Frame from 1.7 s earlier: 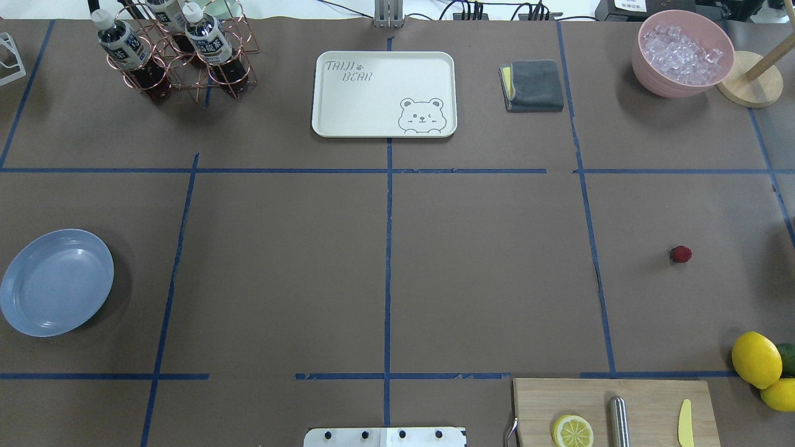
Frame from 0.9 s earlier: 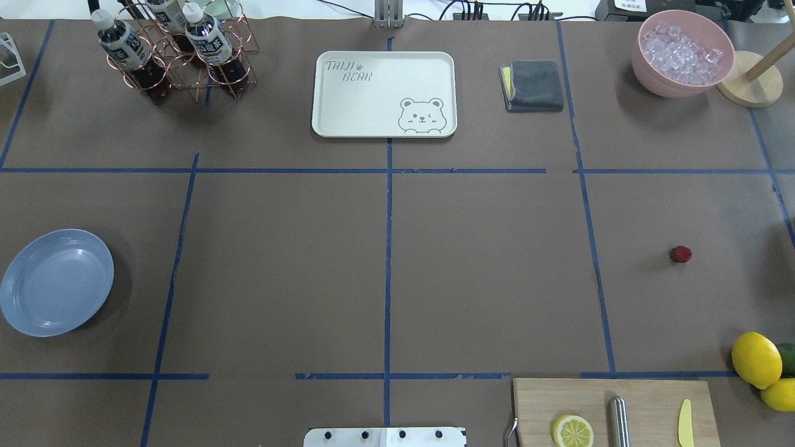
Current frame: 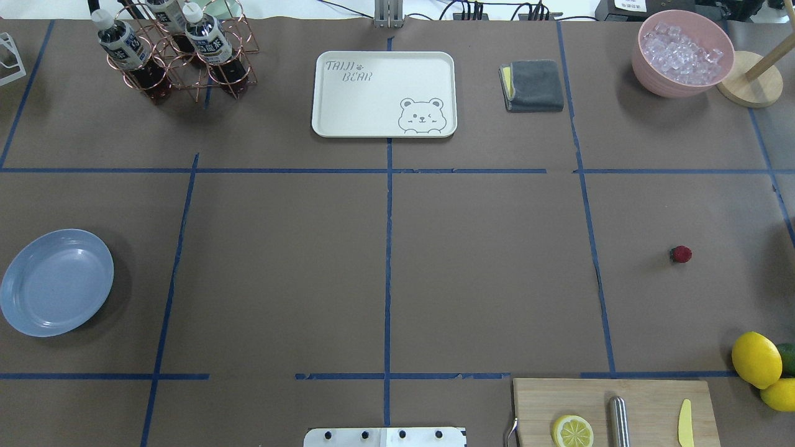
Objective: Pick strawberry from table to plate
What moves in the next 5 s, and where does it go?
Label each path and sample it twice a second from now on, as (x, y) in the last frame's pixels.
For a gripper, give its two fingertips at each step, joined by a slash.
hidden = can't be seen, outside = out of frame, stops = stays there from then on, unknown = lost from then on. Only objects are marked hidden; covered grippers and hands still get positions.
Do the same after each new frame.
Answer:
blue plate: (56, 282) (56, 282) (56, 282) (58, 279) (61, 280) (63, 278) (65, 276) (70, 279) (131, 236) (212, 198) (324, 209)
robot's left gripper: outside outside (11, 234)/(32, 241) (24, 249)/(44, 254) (22, 254)/(41, 259) (14, 260)/(32, 268) (18, 258)/(37, 266) (32, 261)/(34, 262) (70, 237)/(71, 237) (160, 176)/(162, 176) (287, 196)/(289, 196)

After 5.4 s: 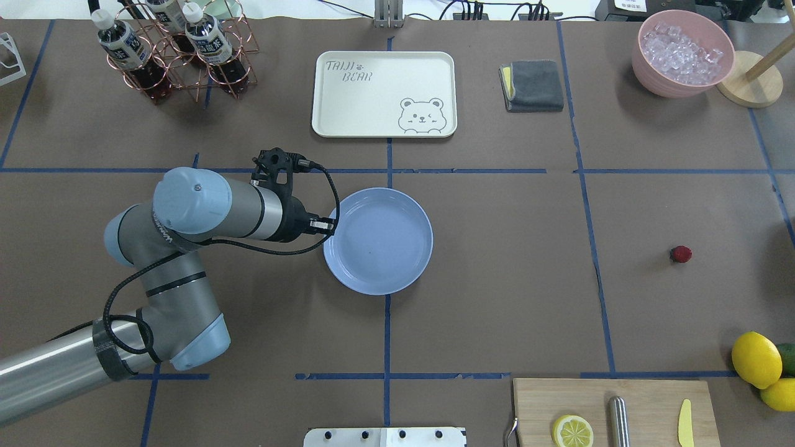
blue plate: (378, 241) (387, 255) stops
robot's left gripper: (328, 226)/(330, 226) (338, 242)/(340, 242) (342, 245)/(344, 245) (321, 230)/(350, 237) (208, 145)/(246, 164) outside/(33, 90) outside outside stops
robot's right gripper: outside outside outside outside outside outside (757, 162)/outside (710, 194)/(755, 186) (695, 233)/(740, 227) (679, 249)/(722, 243) (662, 252)/(702, 245)

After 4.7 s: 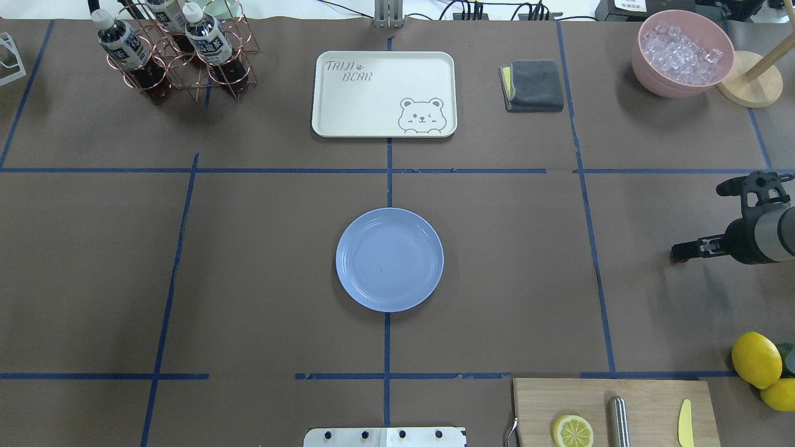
red strawberry: (681, 255) (681, 255) (679, 253) (677, 252) (675, 251) (616, 234) (526, 219) (428, 221) (389, 231) (384, 239) (389, 246)
robot's right gripper: (673, 252)/(715, 245) (655, 250)/(694, 242) (656, 250)/(694, 243) (661, 252)/(696, 246) (665, 250)/(679, 247) (626, 231)/(641, 229) (511, 213)/(528, 213) (408, 215)/(425, 217) (371, 226)/(386, 228) (377, 235)/(392, 236) (380, 242)/(396, 243)

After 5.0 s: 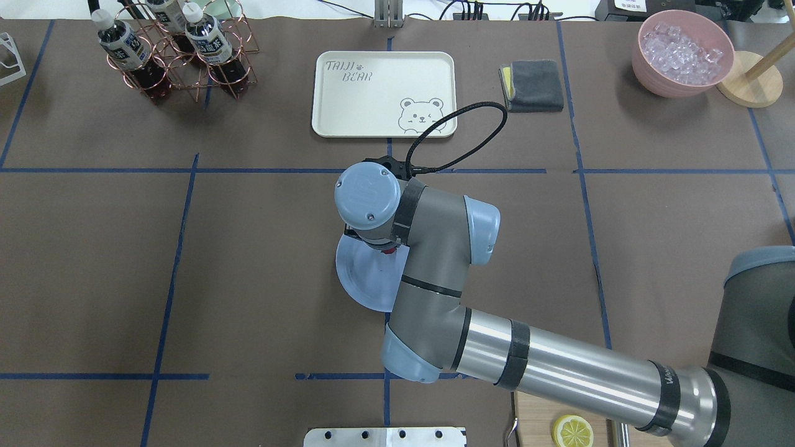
robot's right gripper: (380, 241)/(395, 242) (383, 252)/(399, 253) (367, 245)/(409, 248) (434, 166)/(486, 166) (622, 94)/(673, 84) outside outside outside outside outside outside

